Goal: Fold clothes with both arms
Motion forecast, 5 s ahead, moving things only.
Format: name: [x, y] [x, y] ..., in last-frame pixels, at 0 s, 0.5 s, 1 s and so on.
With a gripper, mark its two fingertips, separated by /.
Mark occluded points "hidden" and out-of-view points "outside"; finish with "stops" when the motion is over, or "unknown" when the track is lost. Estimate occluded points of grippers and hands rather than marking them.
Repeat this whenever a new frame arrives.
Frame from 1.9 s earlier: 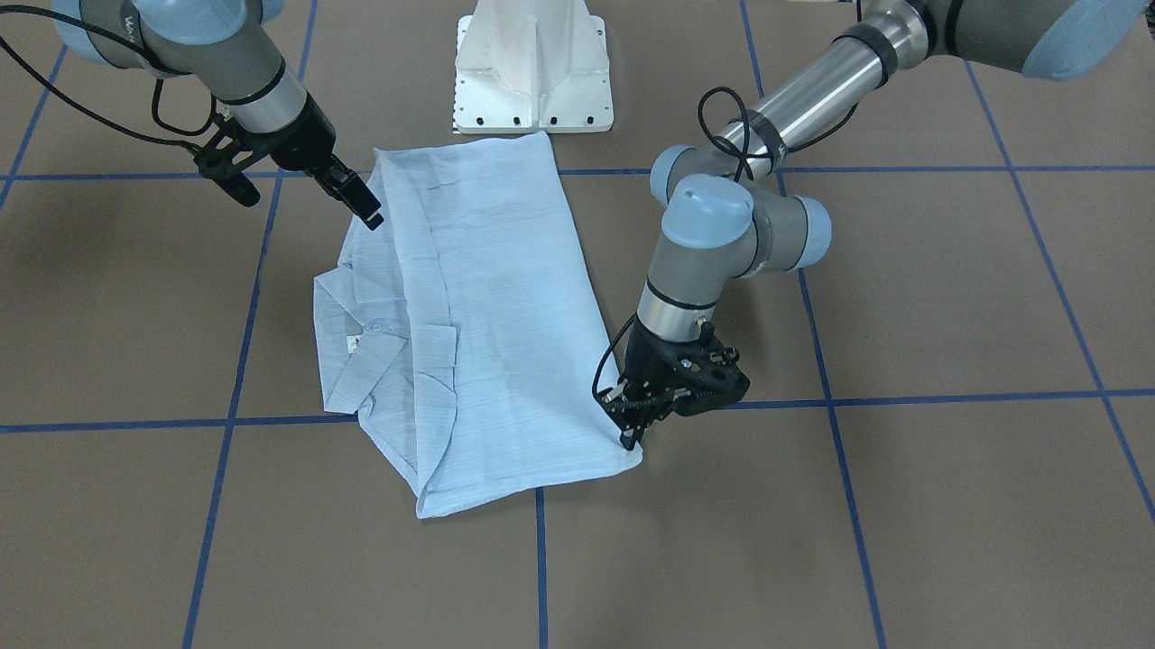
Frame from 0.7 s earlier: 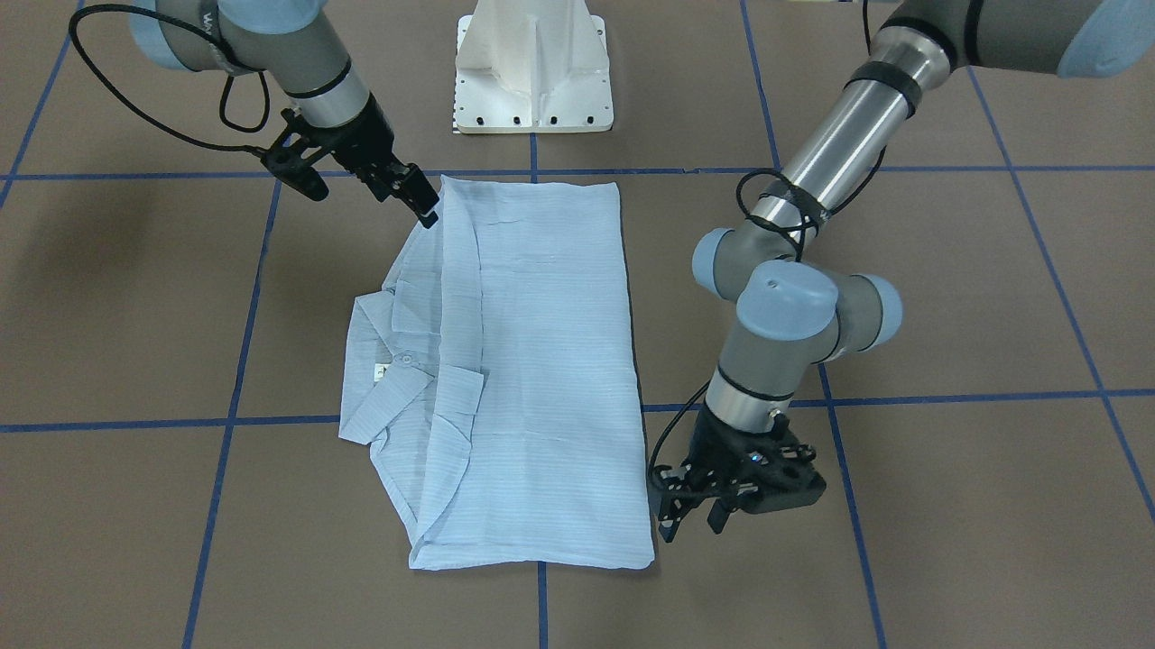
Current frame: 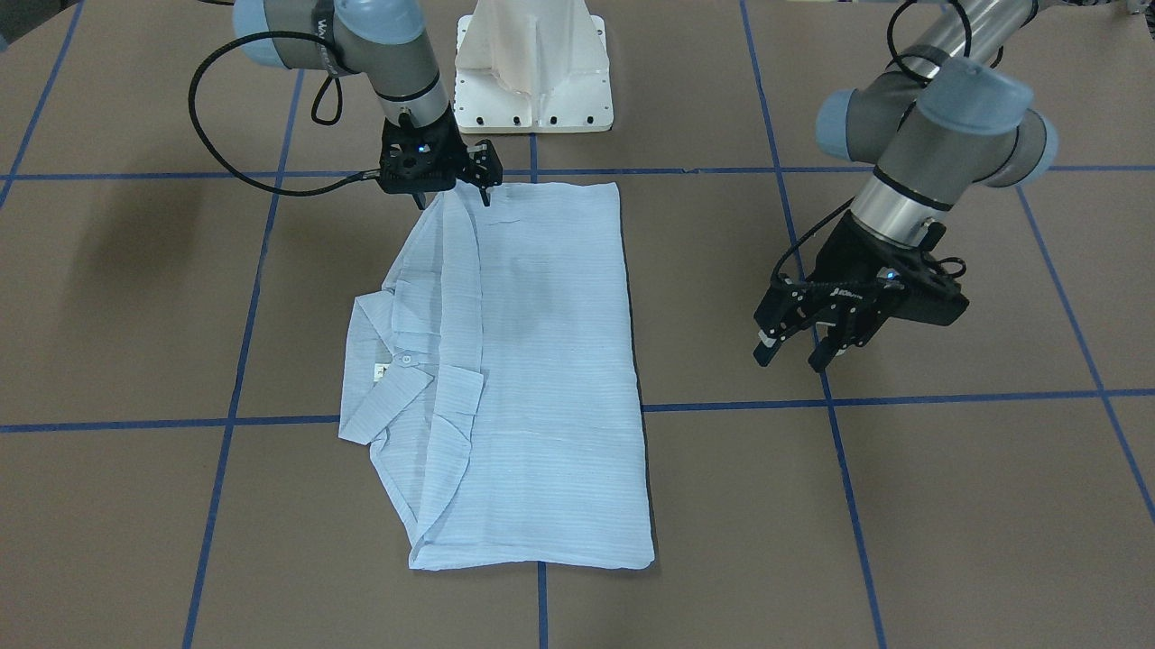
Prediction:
robot's left gripper: [811, 370]/[760, 363] [833, 329]/[780, 324] [831, 328]/[778, 323] [826, 328]/[773, 324] [824, 329]/[772, 325] [826, 329]/[773, 325] [825, 329]/[773, 325] [824, 328]/[772, 325] [822, 325]/[770, 322] [818, 322]/[766, 317] [811, 314]/[759, 309]
robot's right gripper: [485, 203]/[426, 208] [480, 212]/[425, 228] [445, 221]/[390, 236] [397, 212]/[340, 227] [393, 205]/[333, 218] [426, 227]/[367, 241] [445, 259]/[387, 273] [425, 279]/[367, 294] [362, 284]/[298, 302] [369, 271]/[302, 278] [447, 233]/[391, 213]

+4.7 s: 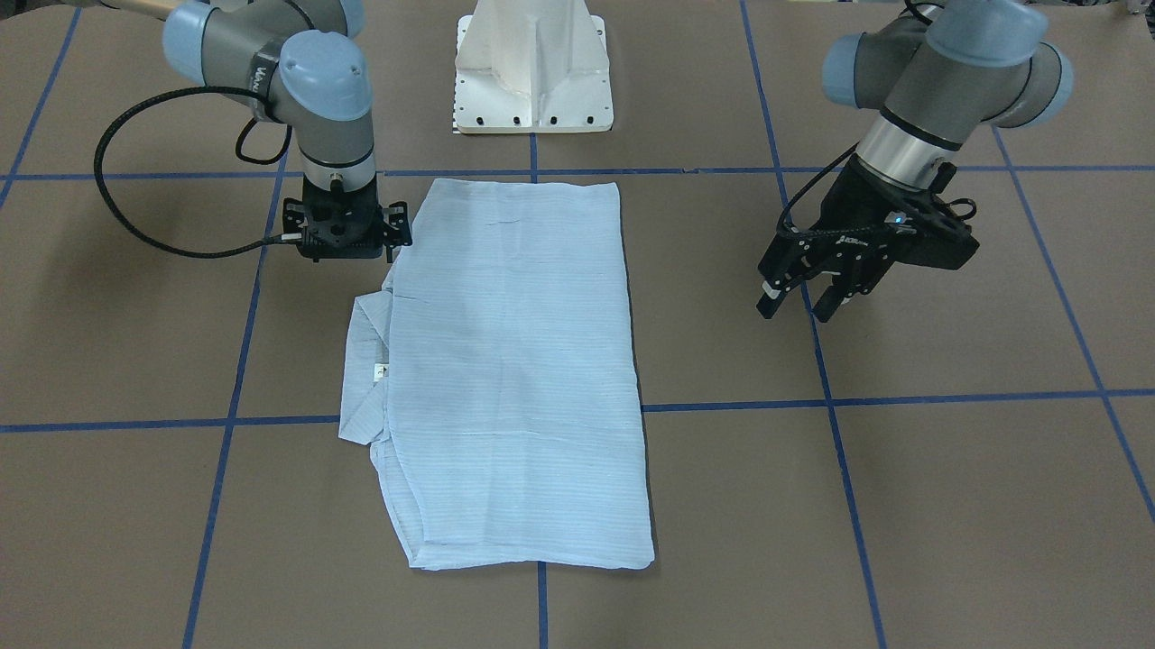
robot's left gripper: [816, 320]/[764, 315] [808, 312]/[757, 306] [800, 307]/[748, 299] [796, 305]/[743, 296] [794, 303]/[742, 294] [794, 303]/[742, 293] [783, 296]/[732, 287] [671, 238]/[632, 236] [617, 191]/[590, 197] stops
robot's right gripper: [388, 259]/[322, 259] [464, 228]/[418, 201] [475, 219]/[452, 185] [462, 216]/[443, 181] [459, 214]/[439, 180] [461, 211]/[445, 184] [453, 206]/[453, 205] [452, 202]/[452, 202] stops

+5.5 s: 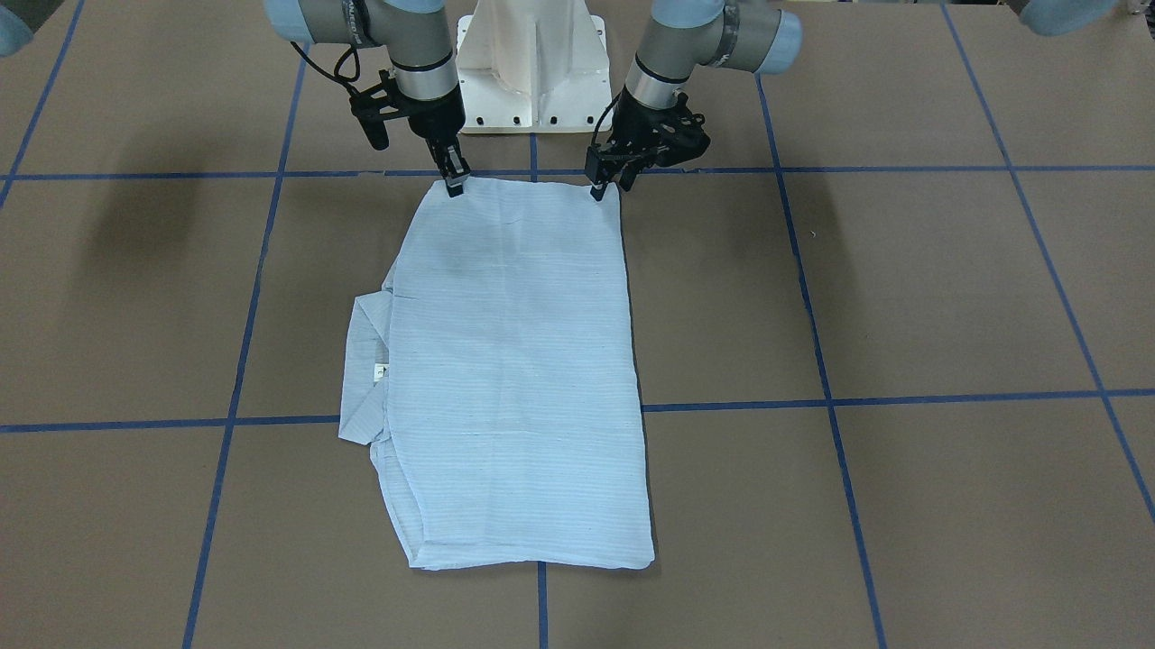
light blue shirt: [507, 380] [507, 380] [507, 344] [507, 303] [507, 335] [509, 358] [513, 375] [516, 390] stops
robot's left gripper: [621, 191]/[594, 199] [605, 196]/[605, 196] [590, 159]/[590, 159] [589, 97]/[589, 97] [598, 172]/[598, 172] [606, 278]/[606, 278] [615, 379]/[615, 379] [630, 441]/[630, 441] [636, 463]/[629, 466] [689, 490]/[648, 502] [778, 481]/[732, 482]
robot's right gripper: [455, 195]/[455, 195] [455, 195]/[455, 194] [453, 170]/[453, 170] [436, 121]/[436, 120] [436, 190]/[436, 190] [436, 303]/[436, 302] [444, 395]/[443, 395] [434, 435]/[434, 434] [433, 454]/[428, 447] [410, 499]/[374, 459] [338, 495]/[281, 457]

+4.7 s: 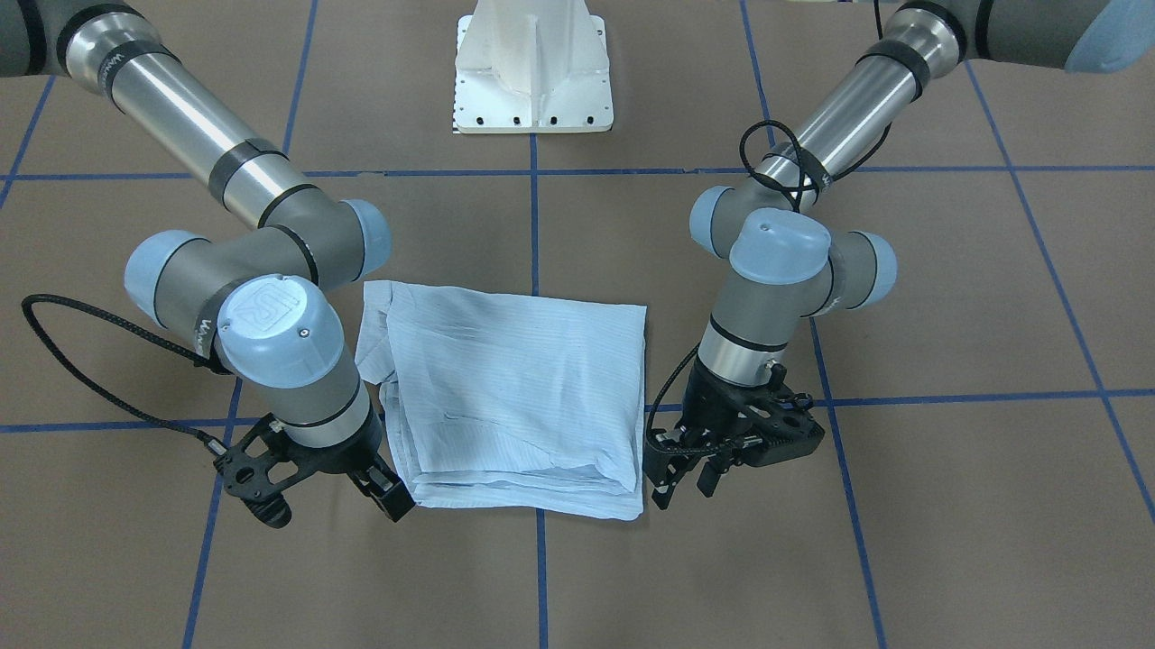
robot's left gripper: [701, 493]/[659, 503] [833, 466]/[784, 462] [1018, 397]/[949, 376] outside/[1096, 306] outside outside outside stops
robot's right gripper: [394, 506]/[350, 461] [293, 485]/[231, 455] [89, 450]/[11, 445] outside outside outside stops

